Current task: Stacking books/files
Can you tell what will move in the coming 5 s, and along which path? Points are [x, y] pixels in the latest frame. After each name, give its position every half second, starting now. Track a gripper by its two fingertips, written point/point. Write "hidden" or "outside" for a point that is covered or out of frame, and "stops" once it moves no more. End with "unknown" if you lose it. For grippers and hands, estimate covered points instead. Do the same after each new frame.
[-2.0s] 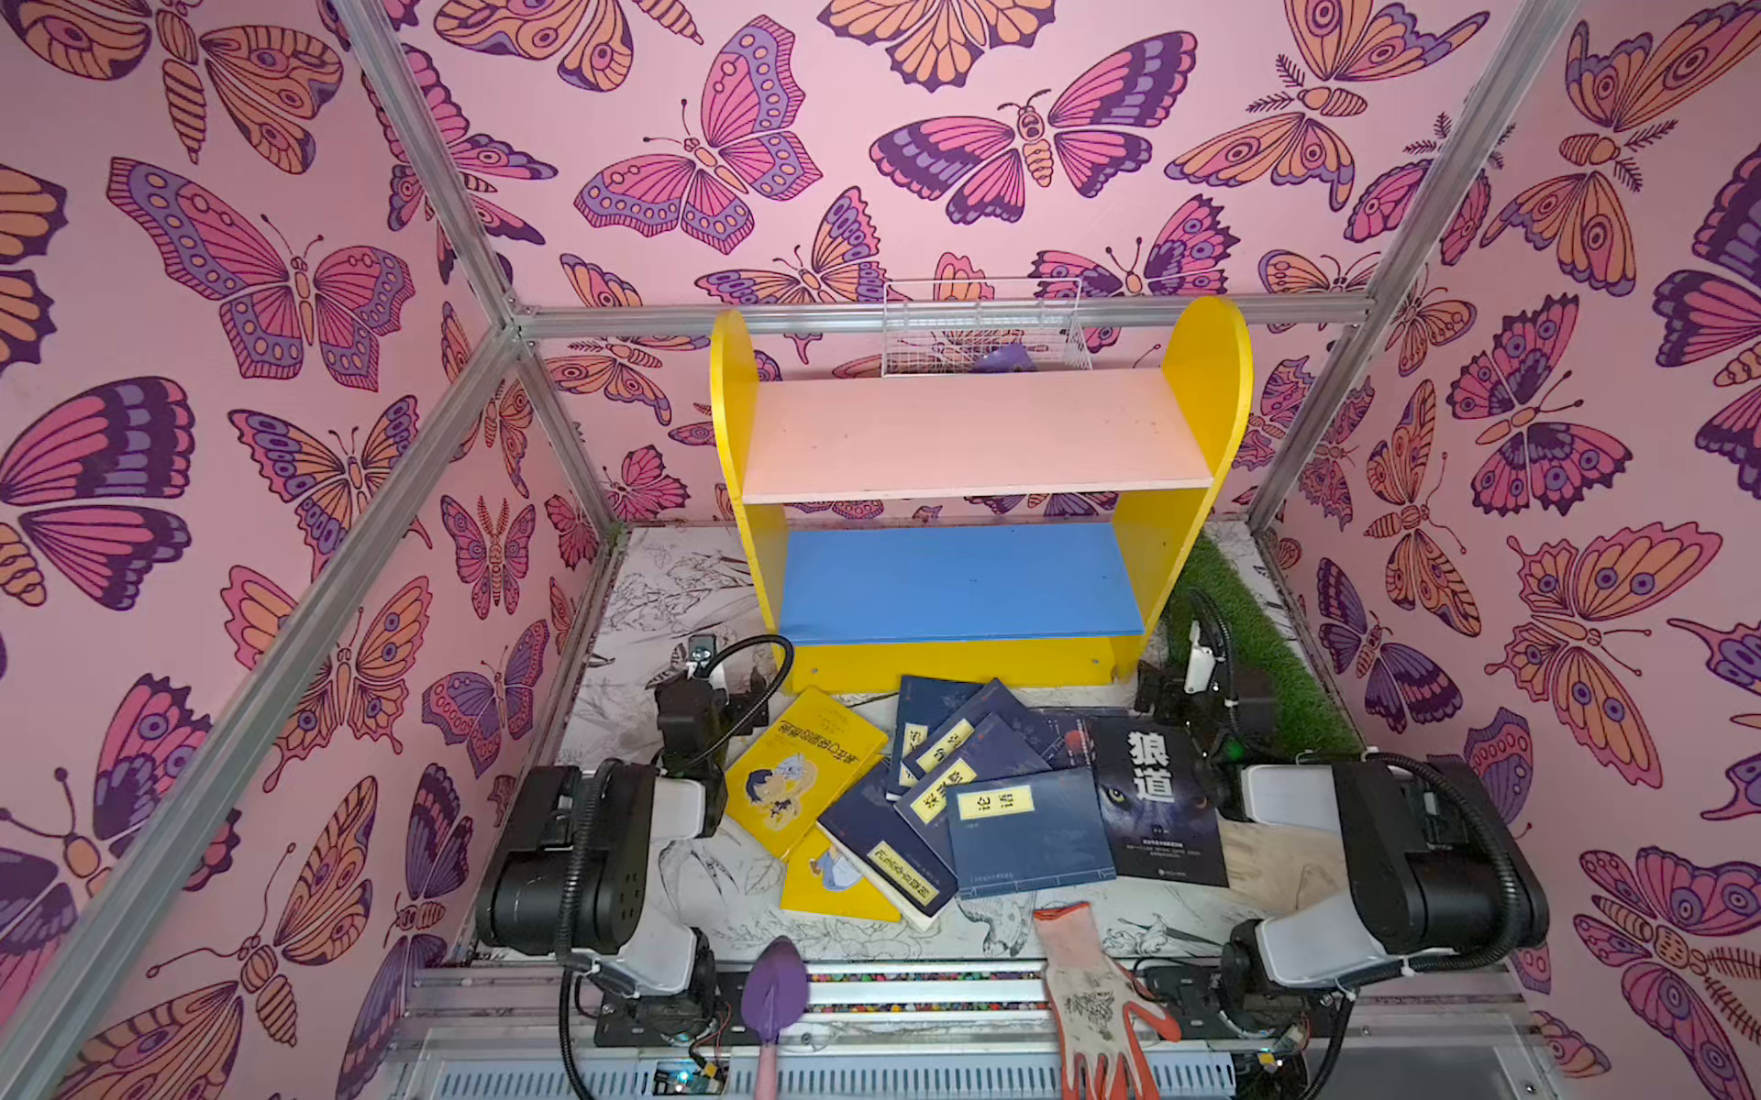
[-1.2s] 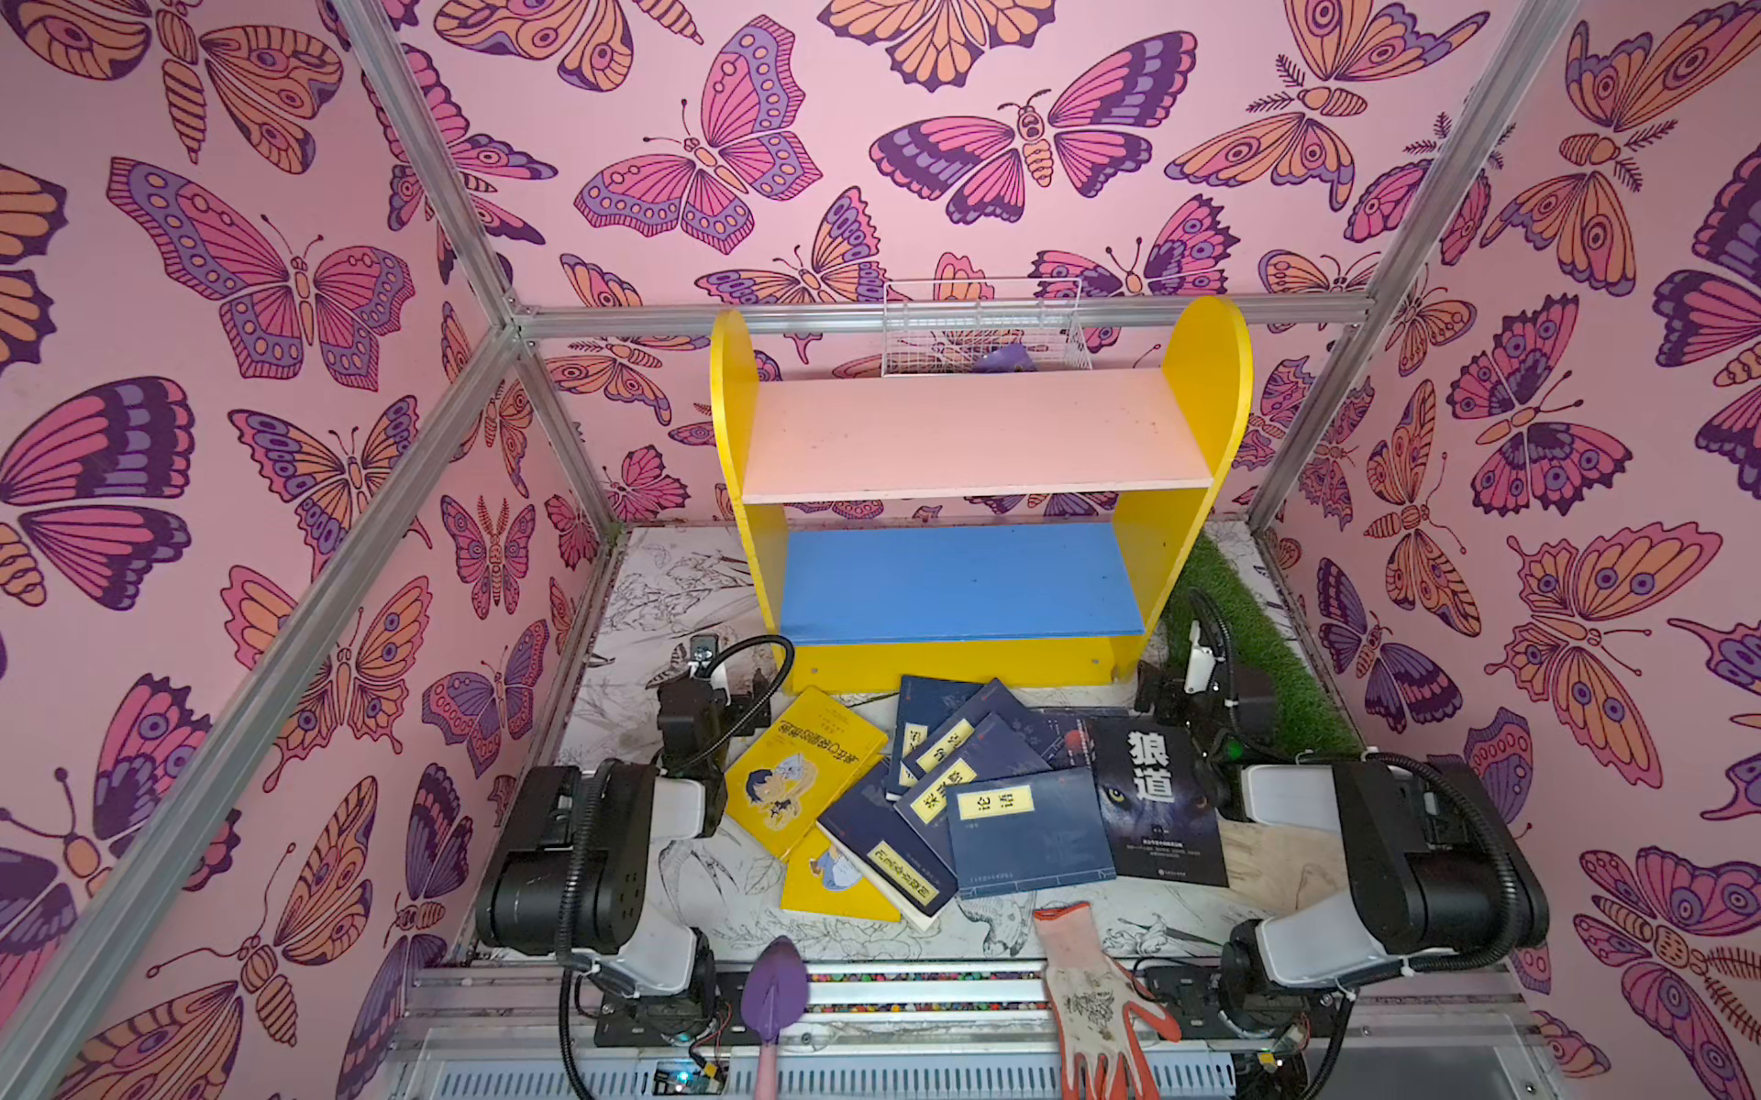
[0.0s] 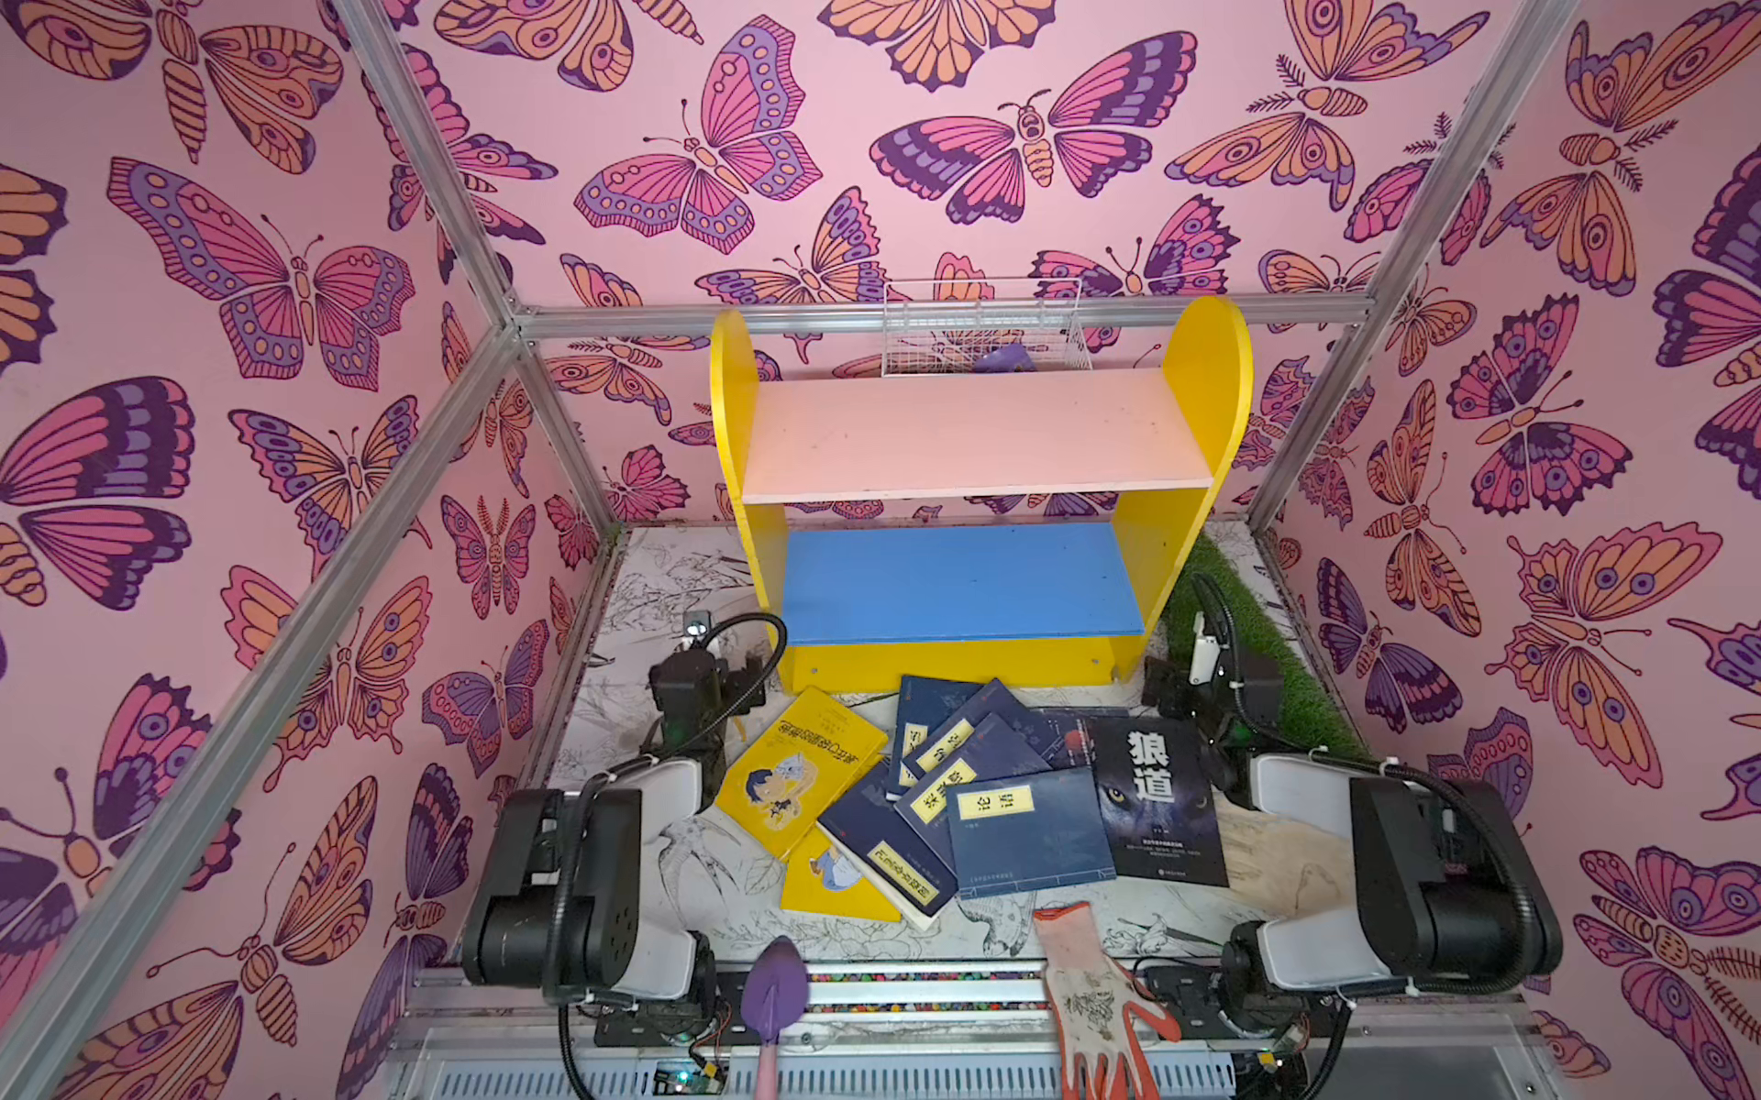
robot's left gripper: [681, 662]/[748, 657] [669, 690]/[738, 656] [764, 720]/[834, 705] [828, 711]/[897, 713] [844, 709]/[913, 716] [829, 729]/[899, 737] [811, 756]/[874, 772] [817, 745]/[868, 770] [822, 752]/[857, 777] [827, 766]/[835, 772] [828, 749]/[838, 751]
robot's right gripper: [1148, 661]/[1209, 665] [1169, 649]/[1225, 665] [1084, 689]/[1144, 687] [1020, 648]/[1075, 645] [1082, 658]/[1139, 680] [983, 701]/[1040, 683] [968, 700]/[1025, 678] [971, 706]/[1028, 684] [980, 704]/[1037, 685] [981, 703]/[1038, 684] [968, 714]/[1020, 688]

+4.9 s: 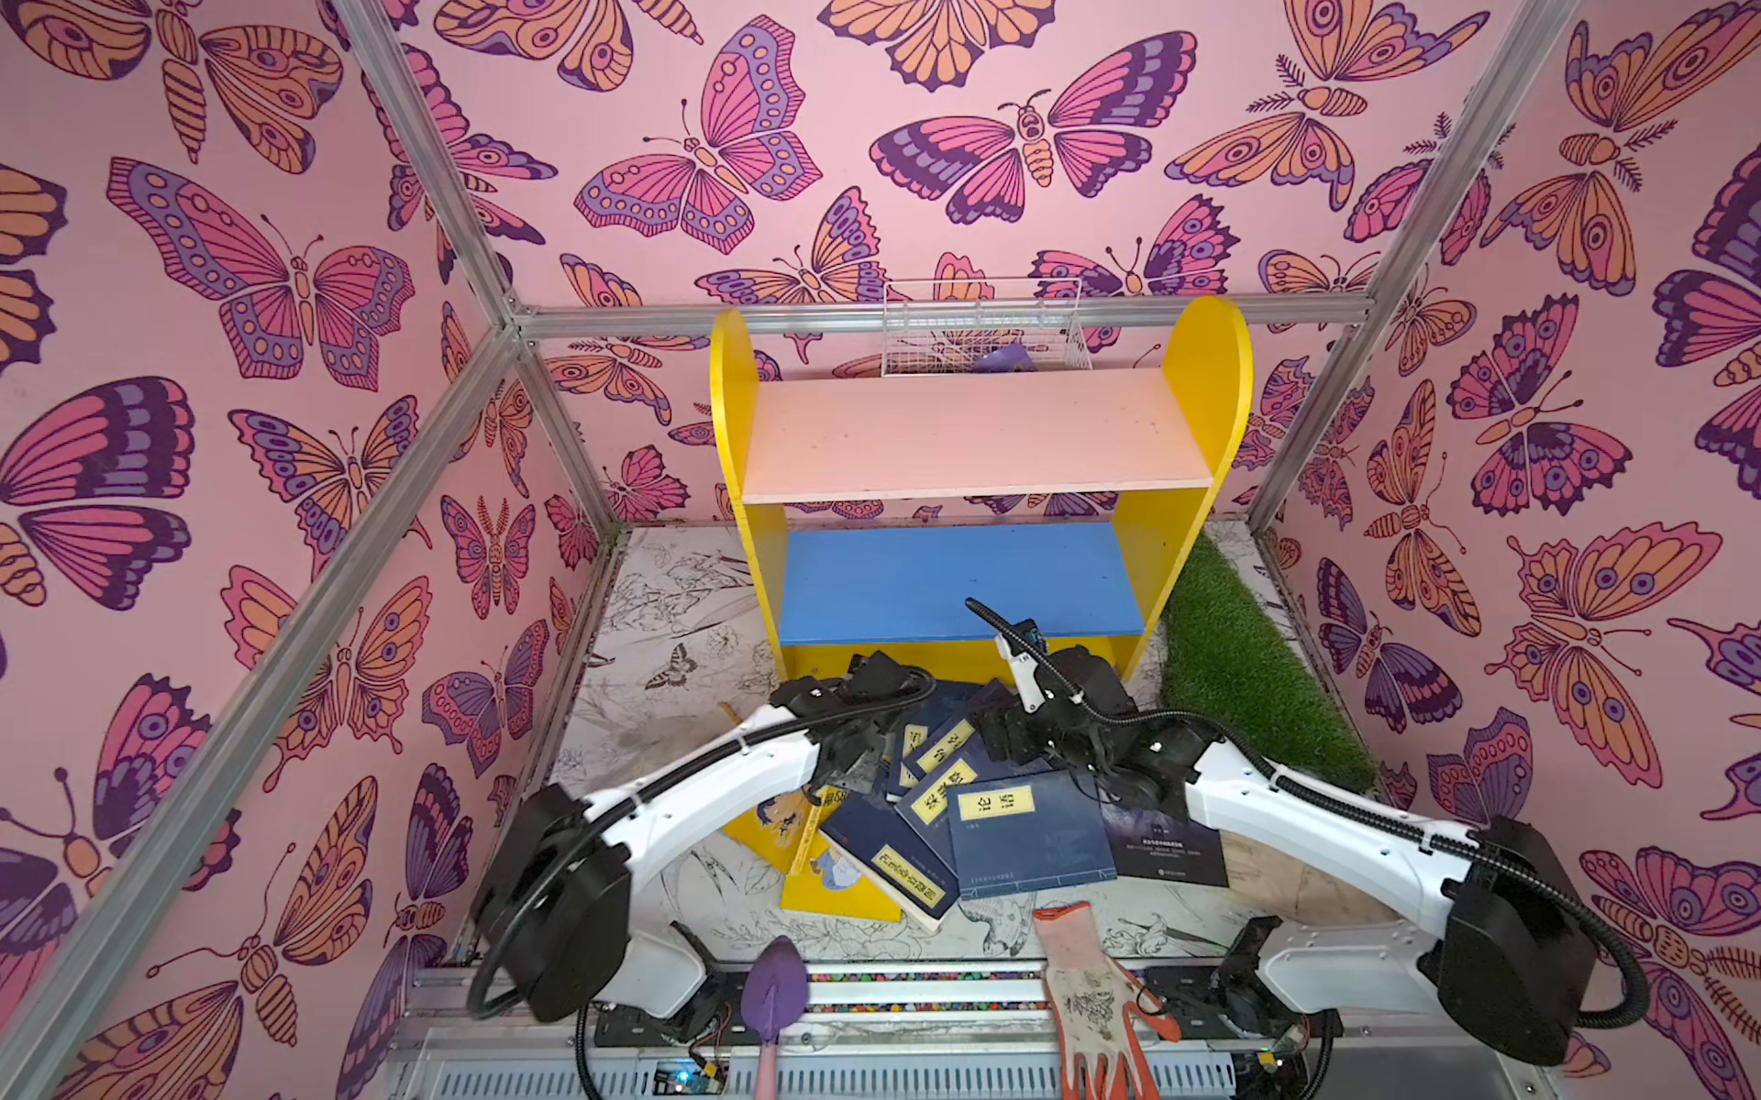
yellow cartoon book: [806, 775] [831, 737] [869, 685] [915, 644] [974, 618] [1016, 575] [953, 587] [910, 582] [889, 587] [870, 595] [861, 594]
robot's left gripper: [829, 756]/[838, 759] [837, 742]/[847, 746] [872, 727]/[882, 732] [902, 685]/[913, 690] [966, 656]/[975, 665] [1016, 607]/[1021, 615] [953, 624]/[958, 632] [918, 608]/[924, 615] [903, 635]/[908, 642] [908, 612]/[912, 620] [897, 602]/[900, 611]
robot's right gripper: [972, 714]/[1025, 689] [928, 683]/[973, 653] [912, 678]/[947, 649] [960, 633]/[1002, 625] [1074, 577]/[1119, 594] [1102, 581]/[1149, 604] [1095, 587]/[1140, 609] [1087, 591]/[1130, 614] [1047, 611]/[1088, 631] stops

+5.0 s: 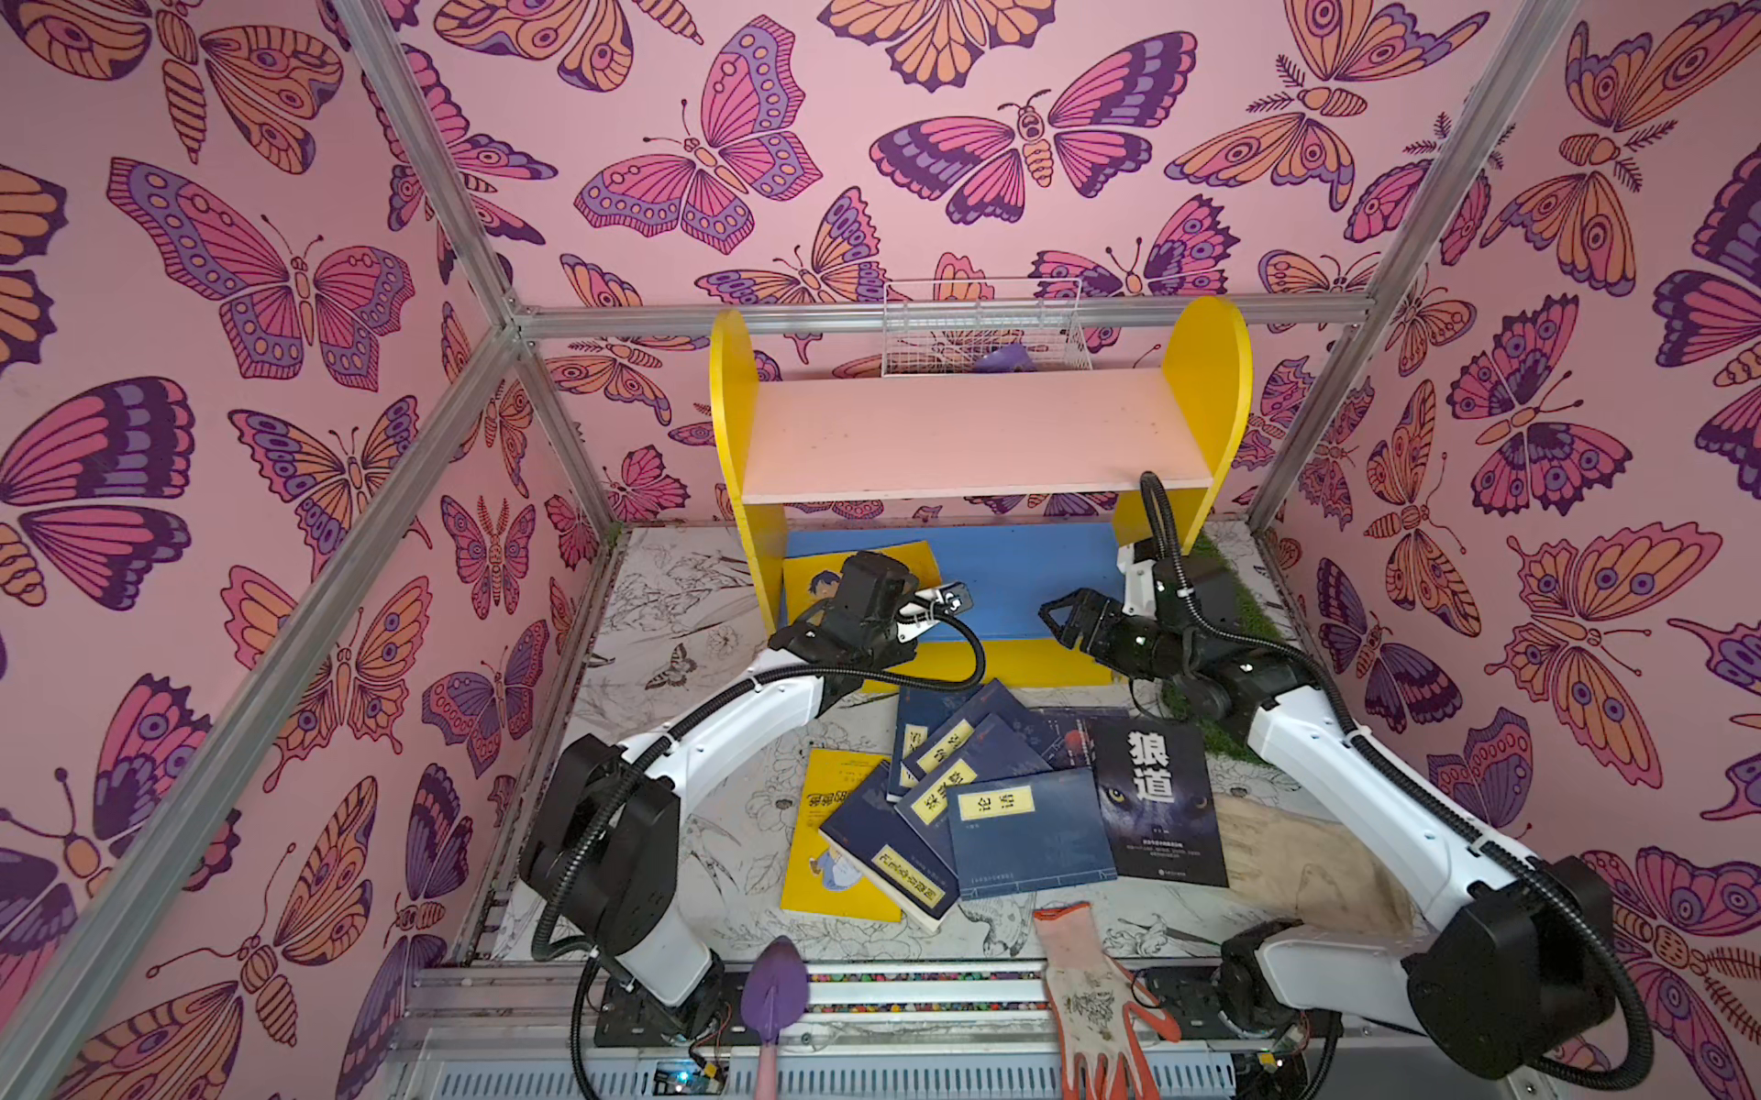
robot's left gripper: [897, 602]/[900, 611] [890, 603]/[893, 612] [875, 586]/[890, 635] [857, 581]/[893, 647] [821, 675]/[880, 709] [799, 798]/[863, 801] [789, 841]/[855, 832] [794, 852]/[858, 843] [797, 768]/[863, 770] [860, 740]/[924, 762] [999, 705]/[1050, 753]
robot's right gripper: [1043, 611]/[1084, 631] [1042, 608]/[1083, 629] [1040, 609]/[1081, 630] [1043, 613]/[1086, 632] [970, 660]/[1019, 652] [936, 754]/[979, 718] [962, 783]/[1003, 743] [963, 780]/[1005, 740] [970, 765]/[1016, 727] [1073, 693]/[1138, 694] [1162, 759]/[1223, 799]

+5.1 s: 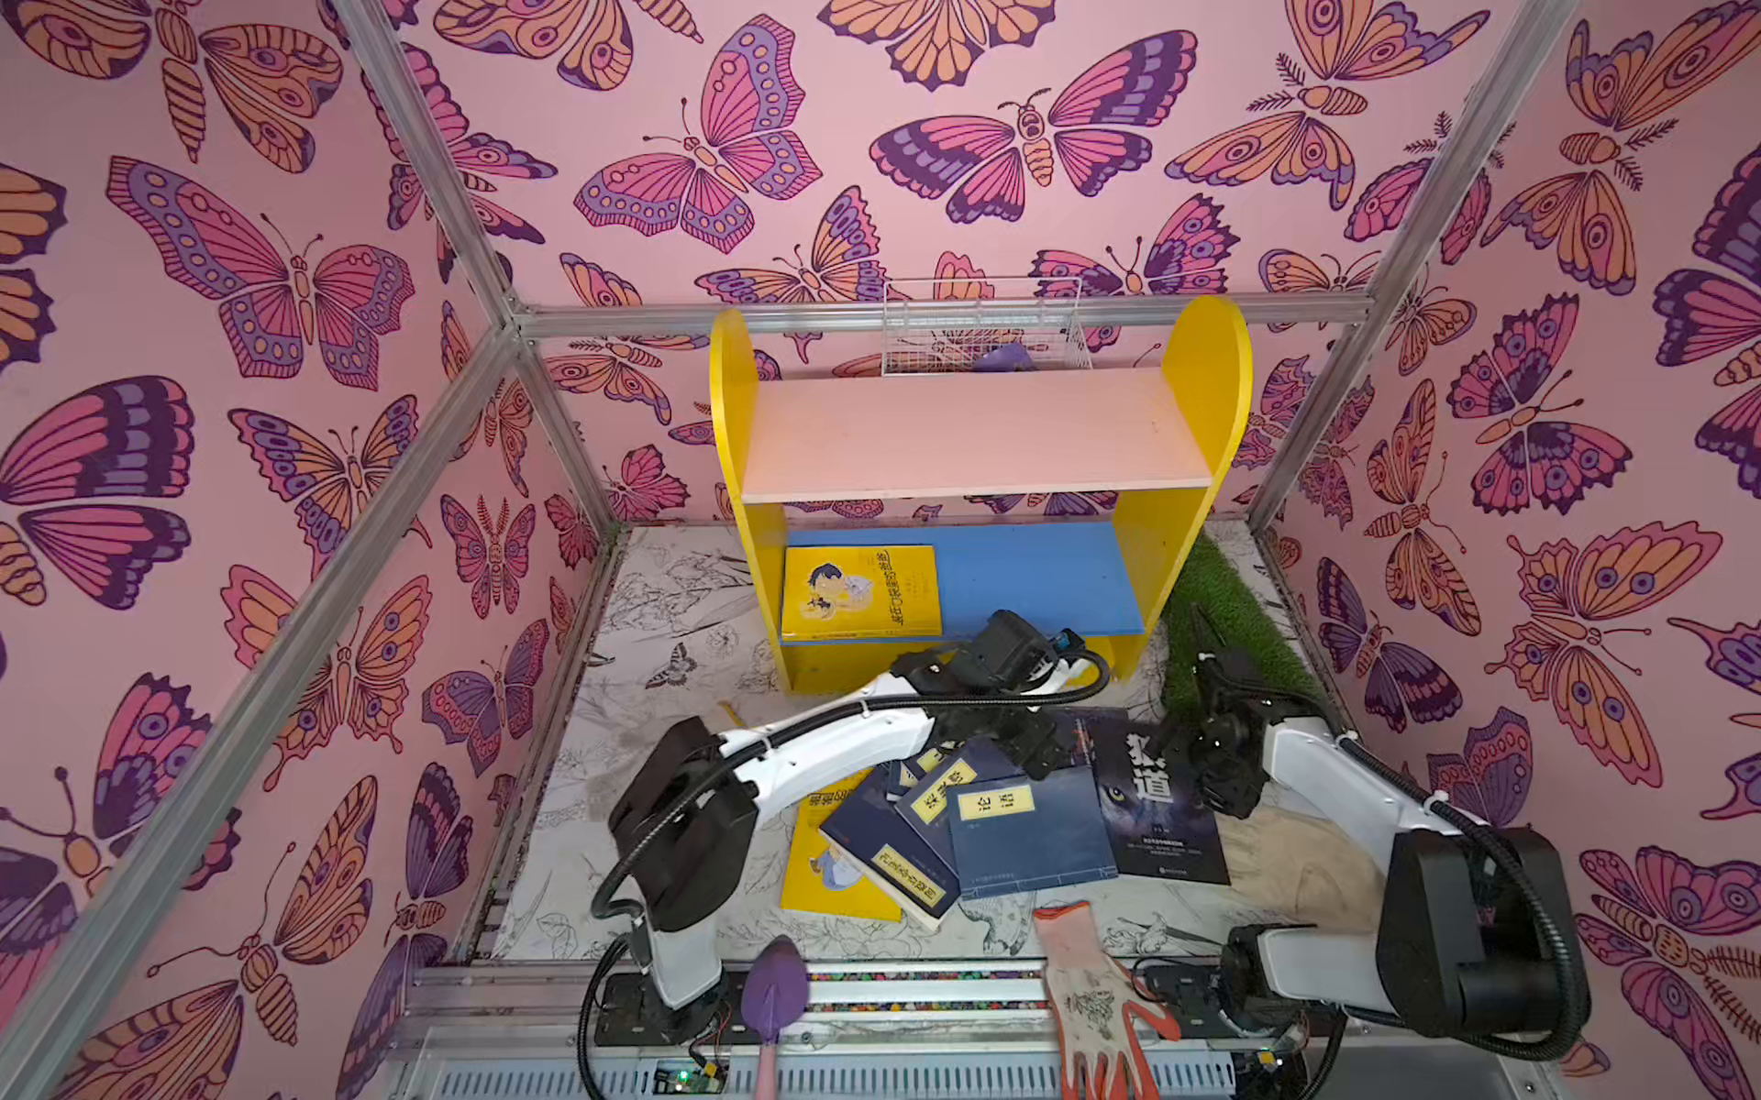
black book with white characters: [1156, 797] [1156, 797] [1156, 797] [1156, 797] [1156, 797] [1156, 797] [1156, 797] [1152, 797] [1136, 794] [1122, 787] [1123, 778]
blue book with yellow label: [1029, 830] [1029, 830] [1029, 830] [1029, 830] [1020, 823] [994, 803] [963, 786] stops
navy book with yellow label: [977, 792] [977, 792] [977, 792] [977, 792] [976, 792] [966, 792] [941, 792] stops
navy book with yellow label: [980, 754] [980, 754] [980, 754] [980, 754] [979, 754] [969, 751] [944, 742] stops
robot's left gripper: [1025, 705]/[1073, 755] [974, 687]/[1031, 719] [916, 676]/[979, 695] [903, 669]/[967, 684] [895, 667]/[960, 680] [893, 668]/[960, 680] [901, 669]/[967, 689] [1048, 717]/[1096, 764] [1063, 751]/[1099, 790] [1072, 749]/[1102, 778] [1104, 738]/[1123, 758]
robot's right gripper: [1157, 756]/[1216, 797] [1135, 764]/[1206, 777] [1170, 767]/[1250, 774] [1106, 890]/[1176, 862] [1094, 878]/[1158, 851] [1023, 835]/[1075, 797] [1047, 761]/[1110, 750] [1176, 773]/[1230, 819] [1140, 777]/[1186, 819] [1120, 775]/[1166, 811] [1119, 780]/[1168, 815]

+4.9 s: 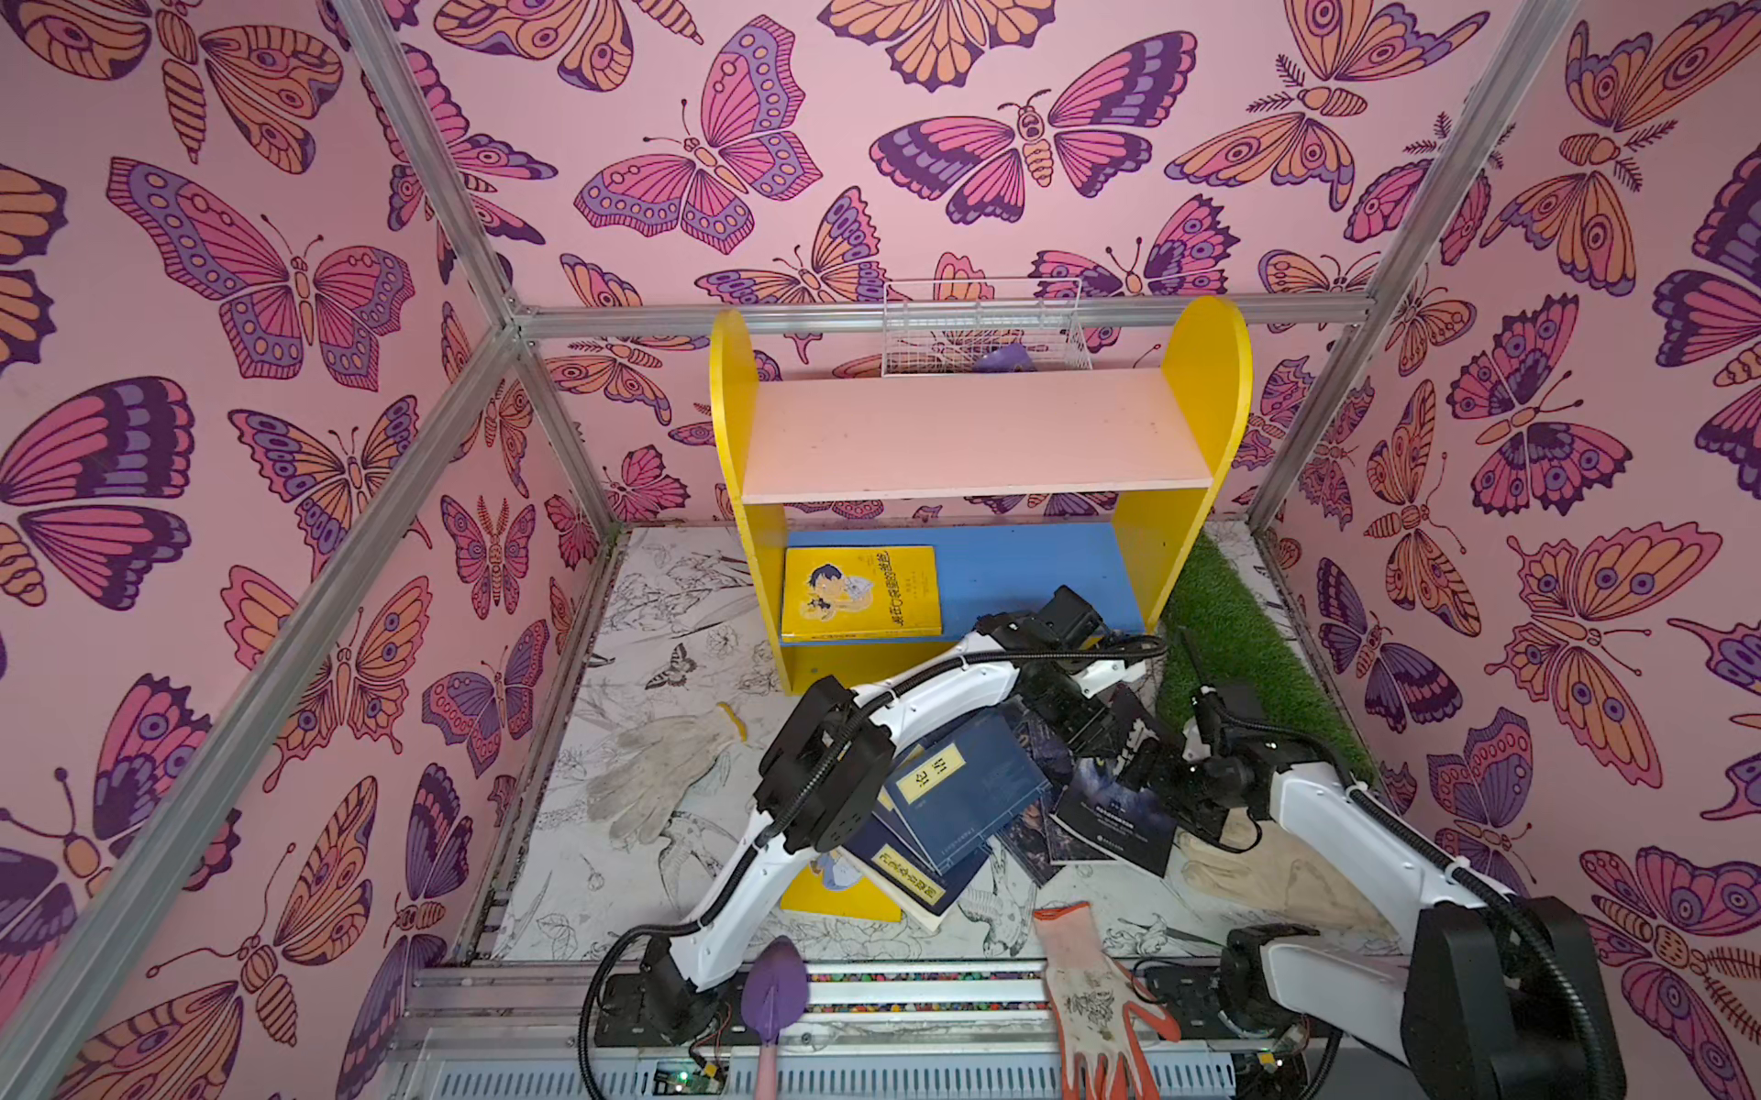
black book with white characters: [1123, 778] [1125, 778] [1121, 778] [1078, 727] [1026, 663] [914, 591] [870, 572] [863, 586] [856, 599] stops
robot's left gripper: [1100, 735]/[1124, 760] [1114, 747]/[1124, 758] [1117, 758]/[1126, 767] [1106, 757]/[1111, 763] [997, 664]/[1003, 666] [901, 615]/[906, 612] [862, 598]/[863, 593] [848, 599]/[851, 582] [846, 628]/[853, 578] [827, 653]/[840, 600] [812, 666]/[830, 611]
robot's right gripper: [1119, 779]/[1167, 815] [1121, 779]/[1170, 814] [1122, 779]/[1171, 813] [1150, 758]/[1204, 791] [1124, 710]/[1183, 728] [1104, 688]/[1165, 699] [1095, 686]/[1155, 695] [1087, 692]/[1145, 698] [1055, 700]/[1111, 699] [964, 681]/[1018, 666] [932, 667]/[983, 642]

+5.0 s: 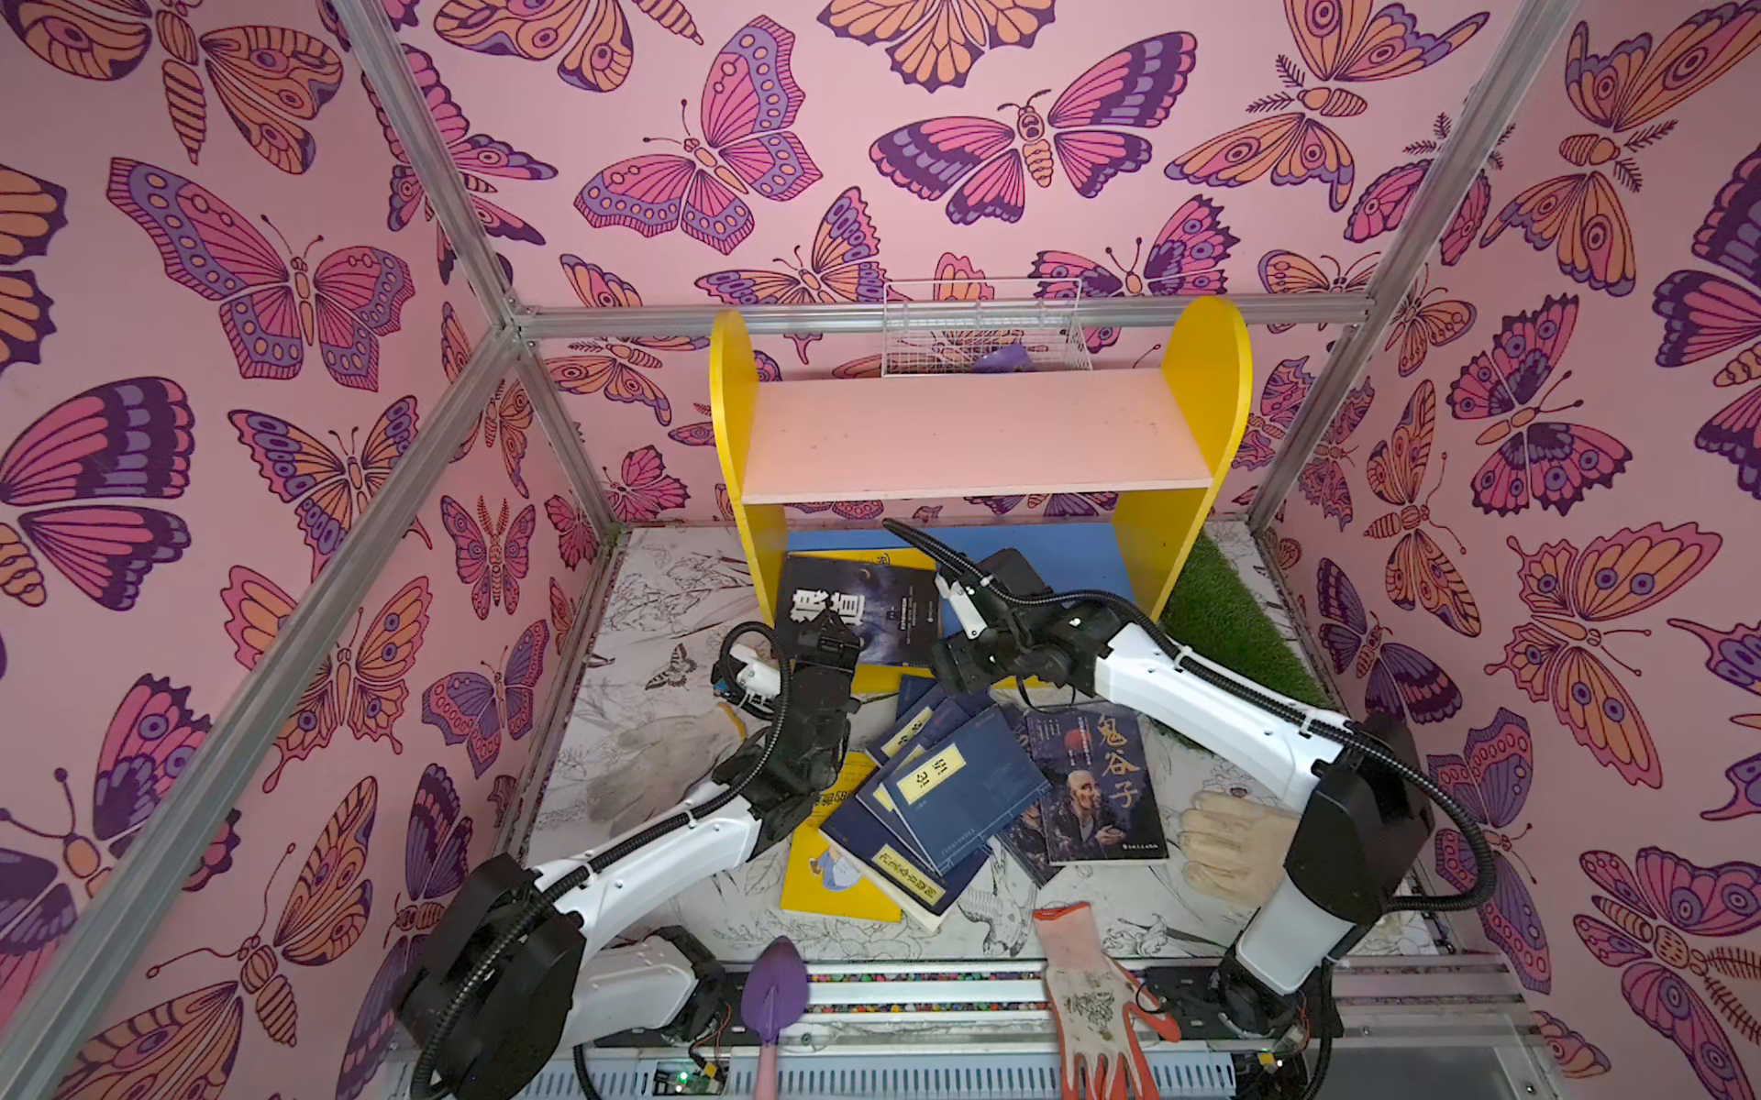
robot's left gripper: [812, 666]/[830, 611] [804, 669]/[828, 615] [780, 677]/[808, 621] [734, 748]/[753, 683] [716, 771]/[731, 702] stops
robot's right gripper: [932, 667]/[983, 642] [923, 668]/[972, 637] [919, 659]/[968, 628] [905, 640]/[955, 608] [893, 650]/[942, 616] [884, 639]/[934, 608] [885, 643]/[936, 611] [903, 632]/[956, 602] [918, 636]/[970, 609] stops

